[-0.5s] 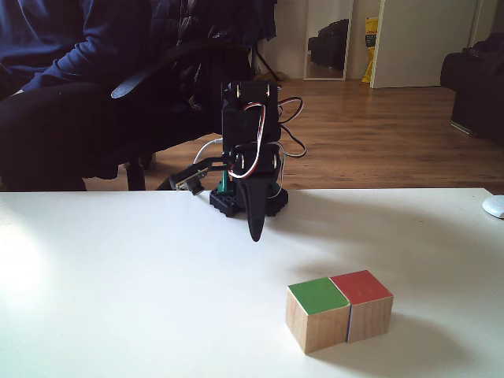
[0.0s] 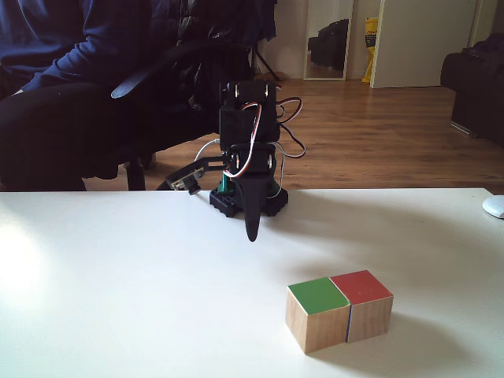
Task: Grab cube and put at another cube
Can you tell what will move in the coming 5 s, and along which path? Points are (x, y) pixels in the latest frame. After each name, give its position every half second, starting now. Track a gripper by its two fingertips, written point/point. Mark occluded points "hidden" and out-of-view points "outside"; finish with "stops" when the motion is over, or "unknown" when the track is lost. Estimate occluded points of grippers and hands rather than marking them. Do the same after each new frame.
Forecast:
green-topped wooden cube: (318, 314) (318, 314) (318, 314) (318, 314) (318, 314) (318, 314) (314, 313) (309, 305) (315, 260) (340, 258) (364, 255)
black robot gripper: (252, 240)/(252, 235) (284, 237)/(269, 231) (316, 233)/(285, 227) (336, 250)/(297, 238) (341, 299)/(301, 269) (343, 329)/(304, 292) (335, 337)/(304, 301) (325, 326)/(302, 293) (331, 275)/(309, 251) (357, 273)/(333, 249) (384, 271)/(356, 246)

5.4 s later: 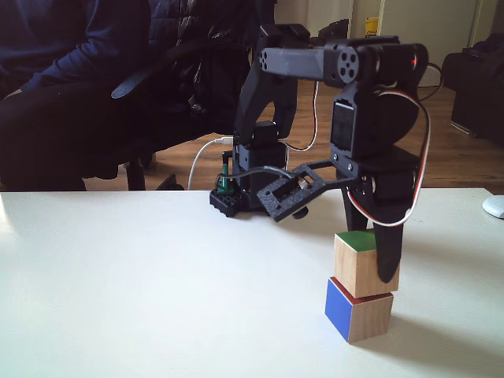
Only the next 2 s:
black robot gripper: (386, 282)/(360, 255) (391, 281)/(360, 251) (355, 266)/(331, 242) (298, 245)/(288, 232) (256, 229)/(256, 224)

